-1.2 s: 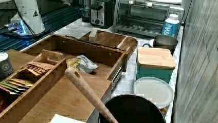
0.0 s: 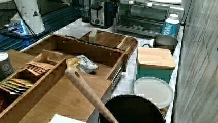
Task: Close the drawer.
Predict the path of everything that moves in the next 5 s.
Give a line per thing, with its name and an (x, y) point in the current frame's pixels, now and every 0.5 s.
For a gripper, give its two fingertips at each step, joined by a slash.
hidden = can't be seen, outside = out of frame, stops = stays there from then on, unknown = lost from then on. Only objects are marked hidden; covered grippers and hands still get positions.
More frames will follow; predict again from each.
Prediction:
wooden drawer with black handle: (77, 59) (77, 59) (77, 59) (77, 59) (72, 64) (65, 69) (58, 75) (50, 84) (44, 90) stops
black robot gripper: (115, 13)/(116, 12) (110, 28)/(111, 27) (105, 42)/(106, 41) (103, 47)/(105, 45) (98, 51)/(100, 49) (92, 54)/(94, 53) (86, 58)/(88, 57) (80, 66)/(81, 64) (76, 72)/(78, 70) stops

